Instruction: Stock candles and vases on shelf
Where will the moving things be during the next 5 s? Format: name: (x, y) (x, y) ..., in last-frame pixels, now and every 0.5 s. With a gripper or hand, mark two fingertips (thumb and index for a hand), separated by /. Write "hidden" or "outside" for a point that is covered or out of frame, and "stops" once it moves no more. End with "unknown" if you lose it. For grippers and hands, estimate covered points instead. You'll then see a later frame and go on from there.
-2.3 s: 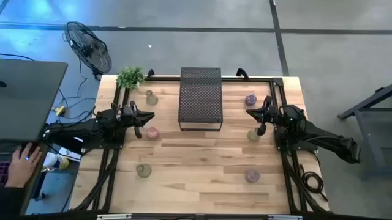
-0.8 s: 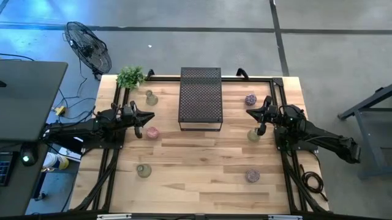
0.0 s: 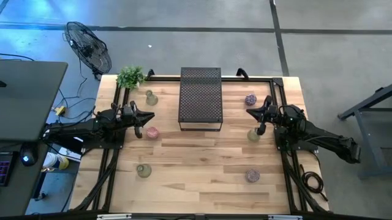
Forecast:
purple patterned candle: (251, 100) (251, 100) (251, 100) (251, 100) (251, 100) (251, 100) (251, 100) (251, 100) (250, 99) (239, 79) (220, 72)
robot's right gripper: (246, 110)/(246, 110) (249, 103)/(249, 103) (256, 94)/(256, 94) (252, 94)/(252, 94) (251, 97)/(251, 97) (251, 100)/(257, 97) (247, 101)/(256, 96) (245, 102)/(253, 97) (244, 102)/(252, 98) (235, 83)/(244, 78) (215, 75)/(222, 69)

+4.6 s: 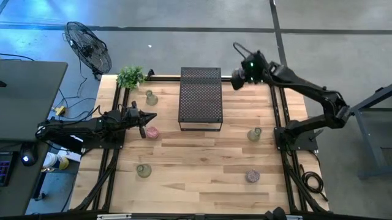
purple patterned candle: (237, 75) (216, 71) (214, 74) stops
hand on the right: outside (244, 213)/(249, 208) (240, 211)/(246, 206) (238, 210)/(245, 207) (236, 209)/(245, 206) (235, 209)/(244, 206) outside outside outside outside outside
robot's left gripper: (156, 114)/(156, 114) (156, 113)/(156, 114) (156, 114)/(156, 114) (156, 114)/(156, 114) (156, 114)/(156, 114) (156, 114)/(156, 114) (156, 114)/(156, 114) (157, 118)/(157, 118) (156, 114)/(156, 114) (148, 102)/(148, 102) (146, 94)/(150, 97)
robot's right gripper: (232, 77)/(241, 72) (212, 74)/(219, 68) (211, 77)/(218, 70) (210, 78)/(217, 71) (210, 79)/(217, 71) (209, 80)/(216, 71) (208, 79)/(214, 68) (216, 88)/(219, 83) (230, 101)/(230, 100) (235, 104)/(235, 104) (235, 108)/(235, 108)

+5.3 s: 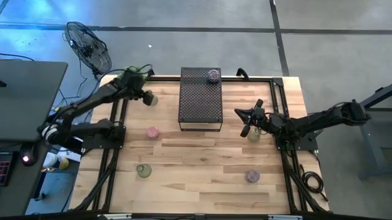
green glass vase: (151, 98) (151, 98) (151, 98) (153, 95) (155, 90) (157, 86) (180, 77) (192, 75) stops
robot's left gripper: (144, 92)/(151, 96) (144, 91)/(152, 95) (146, 94)/(155, 98) (149, 93)/(156, 96) (151, 91)/(155, 93) (154, 76)/(159, 79) (176, 65)/(180, 69) (192, 66)/(196, 70) stops

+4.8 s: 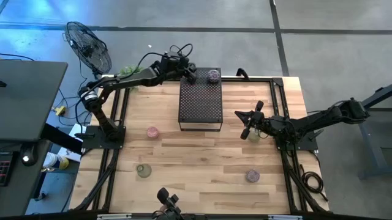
hand on the left: (171, 215)/(164, 207) (170, 214)/(162, 206) (167, 214)/(159, 205) (160, 219)/(150, 215) outside outside outside outside outside outside outside
robot's left gripper: (191, 64)/(196, 68) (188, 62)/(195, 67) (188, 58)/(195, 64) (185, 66)/(188, 69) (176, 87)/(177, 87) (166, 97)/(166, 97) (172, 112)/(172, 112) (170, 116)/(170, 116) (169, 113)/(169, 113) (169, 114)/(169, 114) (168, 117)/(168, 117)
robot's right gripper: (235, 112)/(235, 112) (235, 112)/(235, 112) (235, 112)/(235, 112) (234, 113)/(235, 113) (235, 113)/(235, 113) (235, 112)/(235, 112) (235, 111)/(235, 111) (235, 110)/(235, 110) (235, 137)/(235, 137) (248, 169)/(248, 169) (247, 178)/(258, 177)

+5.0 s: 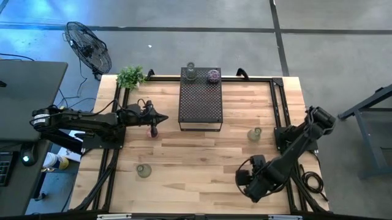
lilac patterned candle: (252, 176) (252, 176) hidden hidden hidden hidden (216, 91) (212, 89) stops
robot's right gripper: (247, 178)/(258, 177) (248, 178)/(262, 175) (246, 179)/(261, 174) (246, 177)/(256, 172) (229, 170)/(238, 162) (219, 116)/(227, 108) (212, 95)/(218, 87) (209, 95)/(216, 86) stops

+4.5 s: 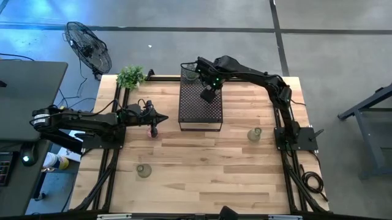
robot's right gripper: (209, 94)/(215, 86) (209, 95)/(215, 86) (210, 95)/(217, 85) (211, 96)/(218, 86) (212, 92)/(219, 82) (206, 86)/(210, 81) (205, 83)/(205, 83) (207, 86)/(207, 86) (209, 83)/(209, 83) (201, 97)/(201, 97) (220, 109)/(220, 109)

